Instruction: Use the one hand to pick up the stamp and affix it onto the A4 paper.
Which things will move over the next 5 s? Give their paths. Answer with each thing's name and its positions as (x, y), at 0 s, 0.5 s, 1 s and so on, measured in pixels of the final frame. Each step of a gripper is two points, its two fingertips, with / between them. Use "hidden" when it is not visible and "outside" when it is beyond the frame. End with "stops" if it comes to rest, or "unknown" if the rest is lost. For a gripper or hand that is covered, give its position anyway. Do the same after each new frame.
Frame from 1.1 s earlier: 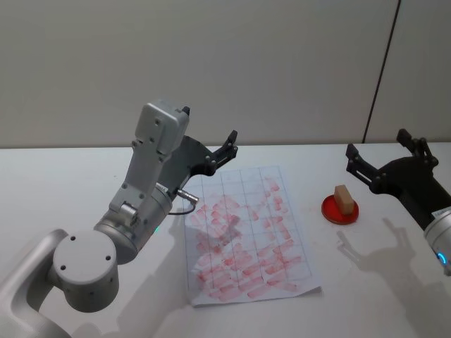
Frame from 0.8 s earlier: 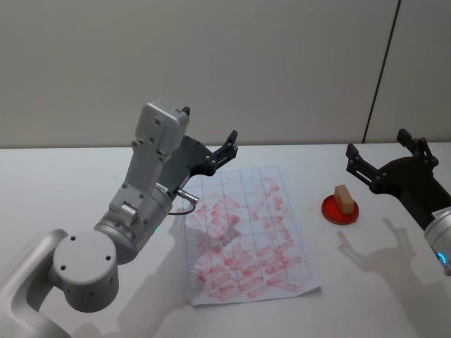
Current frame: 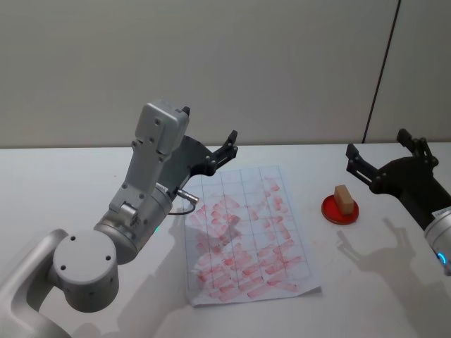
wooden block stamp: (344, 200) (344, 200) (344, 200) (344, 200) (343, 200) (343, 199) (344, 199) (344, 199) (340, 197) (314, 191) (289, 185)
robot's right gripper: (350, 151)/(397, 136) (350, 156)/(396, 143) (338, 171)/(381, 159) (328, 187)/(369, 176) (329, 195)/(362, 187) (335, 201)/(348, 197) (336, 203)/(345, 201) (339, 207)/(348, 205) (338, 192)/(348, 190) (326, 151)/(335, 149) (290, 167)/(299, 163)

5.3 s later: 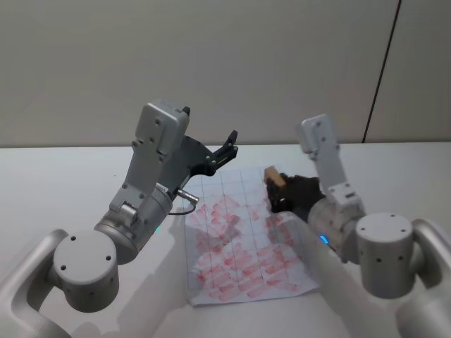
wooden block stamp: (274, 181) (259, 193) (252, 197) (252, 196) (256, 180) (284, 149) (324, 148) (341, 171) (340, 192) (339, 199) (339, 199)
robot's right gripper: (270, 184)/(278, 180) (251, 197)/(259, 193) (247, 204)/(255, 200) (247, 207)/(255, 203) (248, 184)/(257, 181) (278, 142)/(287, 140) (325, 149)/(335, 147) (337, 176)/(347, 174) (336, 194)/(345, 192) (325, 195)/(351, 188) (328, 173)/(370, 162)

